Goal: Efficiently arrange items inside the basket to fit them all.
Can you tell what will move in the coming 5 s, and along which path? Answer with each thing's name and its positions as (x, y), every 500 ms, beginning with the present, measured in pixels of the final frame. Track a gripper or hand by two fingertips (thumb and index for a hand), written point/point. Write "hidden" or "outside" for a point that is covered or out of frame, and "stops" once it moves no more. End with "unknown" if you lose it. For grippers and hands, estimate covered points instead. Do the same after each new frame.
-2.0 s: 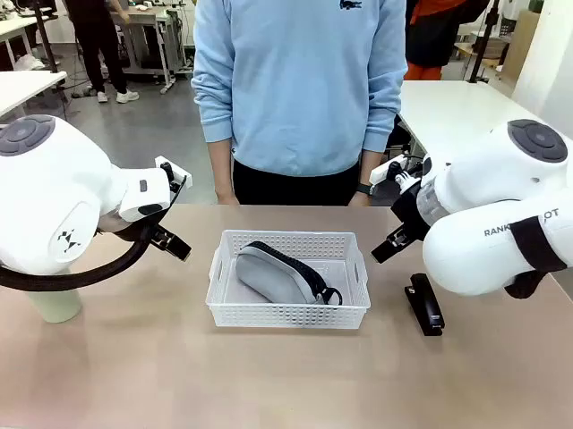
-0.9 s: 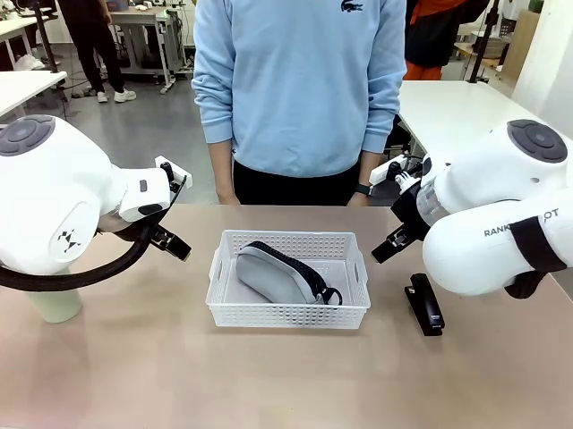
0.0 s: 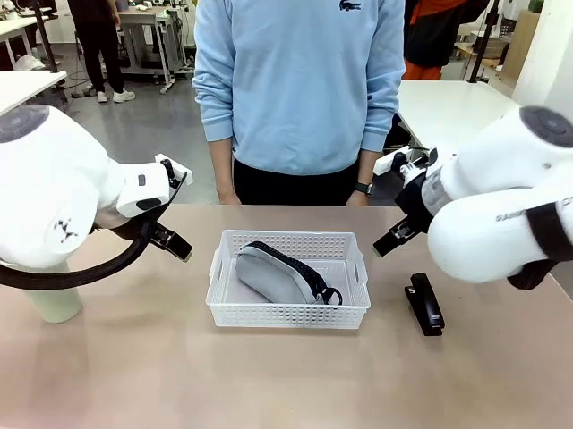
gray pouch with black zipper: (283, 275) (283, 275) (283, 275) (285, 268) (291, 249) (334, 246) (330, 275) stops
hand on the left: (240, 209)/(234, 219) (239, 209)/(233, 219) (246, 204)/(237, 212) (257, 194)/(256, 206) (266, 212)/(265, 226) (306, 194)/(328, 198) (314, 226)/(325, 230) (305, 212)/(293, 233) (252, 210)/(244, 225) (209, 208)/(204, 218) (207, 208)/(202, 218)
hand on the right: (346, 210)/(351, 221) (346, 209)/(350, 220) (337, 198)/(342, 206) (315, 198)/(321, 204) (303, 230)/(318, 230) (323, 245)/(340, 250) (329, 259)/(346, 266) (333, 239)/(350, 248) (325, 223)/(336, 233) (320, 210)/(325, 221) (320, 210)/(325, 221)
robot's left gripper: (187, 260)/(155, 242) (143, 224)/(112, 225) outside outside outside outside stops
robot's right gripper: (405, 232)/(375, 251) (451, 223)/(428, 230) outside outside outside outside outside/(563, 184) (553, 211)/(516, 187) (543, 213)/(504, 193) (518, 229)/(478, 216) (518, 225)/(477, 215)

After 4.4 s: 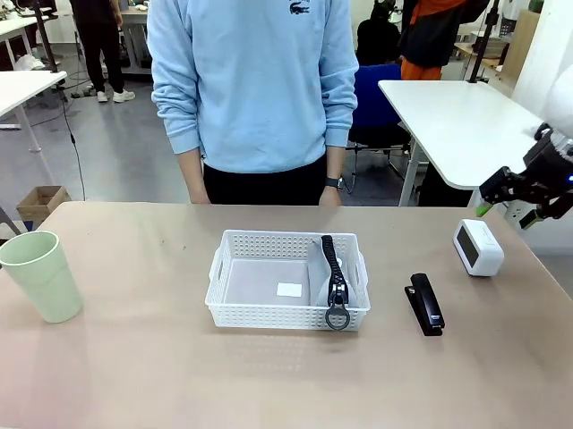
white digital clock: (478, 248) (478, 248) (478, 248) (478, 248) (478, 248) (478, 248) (478, 248) (479, 248) (489, 226) (516, 222) (510, 222)
hand on the left: (209, 208)/(204, 218) (208, 208)/(203, 218) (206, 208)/(201, 218) (210, 208)/(205, 218) (224, 208)/(217, 217) (234, 207)/(227, 217) (239, 207)/(232, 217) stops
hand on the right: (320, 210)/(325, 221) (320, 210)/(325, 221) (320, 210)/(325, 221) (324, 210)/(329, 221) (332, 209)/(338, 220) (338, 209)/(342, 220) stops
robot's right gripper: (520, 226)/(479, 213) (518, 227)/(477, 215) (515, 221)/(476, 218) (504, 235)/(467, 233) (499, 255)/(461, 254) (500, 256)/(461, 255) (484, 258)/(473, 258) (482, 258)/(474, 258) (492, 245)/(471, 244) (536, 227)/(511, 225) (542, 247)/(516, 244)

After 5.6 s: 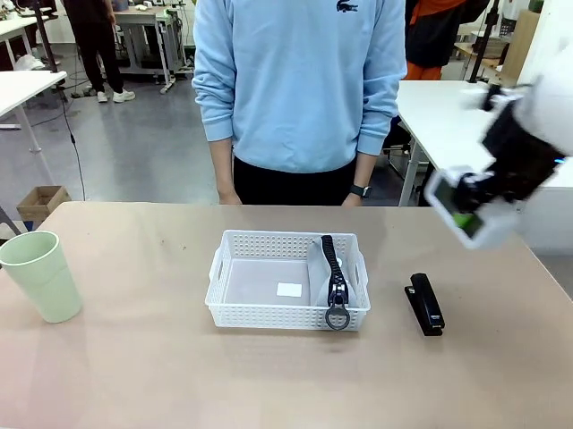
white digital clock: (471, 207) (326, 228) (266, 238) (267, 249) (270, 265) (272, 278) stops
robot's right gripper: (477, 216)/(452, 221) (320, 221)/(298, 233) (282, 244)/(264, 261) (284, 250)/(267, 267) (286, 272)/(272, 288) (284, 282)/(271, 297) (287, 276)/(267, 297) (290, 274)/(266, 300) (289, 268)/(264, 294) (320, 235)/(289, 249) (446, 257)/(431, 241)

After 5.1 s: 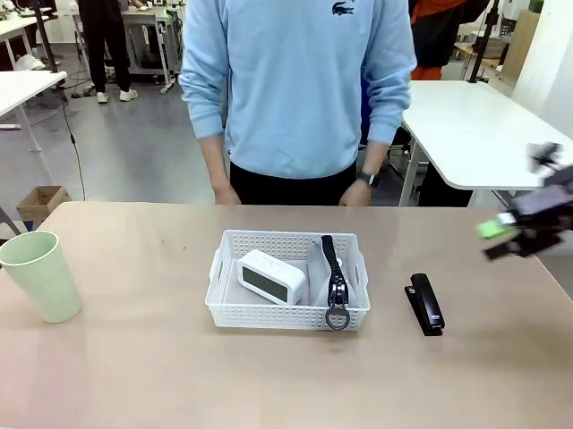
white digital clock: (271, 278) (271, 278) (268, 291) (267, 298) stops
hand on the left: (241, 206)/(234, 215) (256, 212)/(251, 229) (250, 275)/(247, 292) (245, 264)/(237, 272) (219, 200)/(213, 207) (222, 207)/(215, 217) (206, 208)/(201, 218) (215, 208)/(210, 218) (224, 208)/(218, 218) (241, 208)/(235, 218) (246, 208)/(240, 218)
hand on the right: (340, 206)/(345, 216) (294, 213)/(295, 228) (284, 276)/(278, 294) (287, 253)/(283, 266) (328, 201)/(336, 208) (323, 209)/(329, 220) (329, 210)/(333, 221) (333, 210)/(338, 221) (338, 211)/(342, 222) (347, 210)/(352, 221) (352, 211)/(357, 222)
robot's right gripper: (475, 258)/(467, 236) (568, 295)/outside (562, 294)/outside (565, 293)/outside (565, 293)/outside (561, 264)/(556, 235) (483, 256)/(442, 243) (448, 291)/(394, 290) (450, 291)/(397, 291) (461, 292)/(411, 289) (459, 295)/(411, 294)

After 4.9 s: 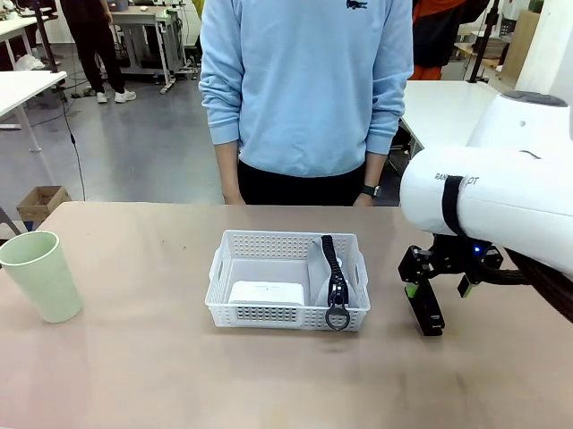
black stapler: (425, 304) (425, 304) (425, 304) (425, 304) (425, 304) (425, 303) (425, 302) (425, 292) (427, 274) (454, 259) (494, 270)
robot's right gripper: (460, 295)/(411, 293) (456, 297)/(411, 296) (448, 312)/(405, 311) (448, 318)/(405, 316) (441, 316)/(410, 315) (431, 313)/(414, 313) (431, 313)/(414, 312) (431, 313)/(414, 312) (430, 311)/(413, 311) (462, 262)/(443, 261) (494, 272)/(476, 271)

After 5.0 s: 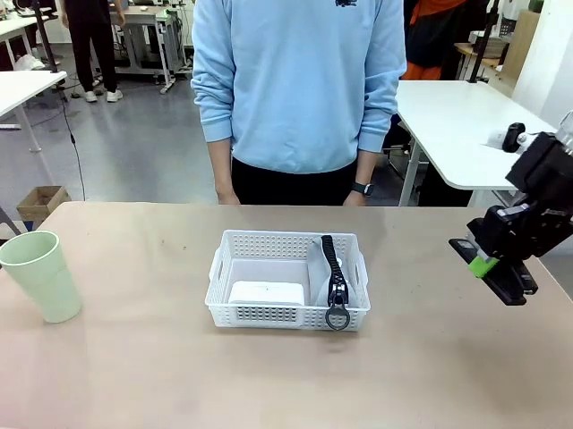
black stapler: (494, 270) (493, 273) (436, 255) (282, 226) (275, 232) (267, 238) (269, 248) (272, 260) (273, 267) (274, 271) (276, 274)
robot's right gripper: (494, 272)/(476, 271) (493, 275)/(475, 274) (433, 255)/(418, 261) (289, 224)/(281, 239) (255, 226)/(252, 243) (264, 234)/(260, 248) (270, 250)/(265, 262) (275, 265)/(270, 276) (274, 272)/(268, 282) (280, 260)/(266, 286) (281, 256)/(268, 282)

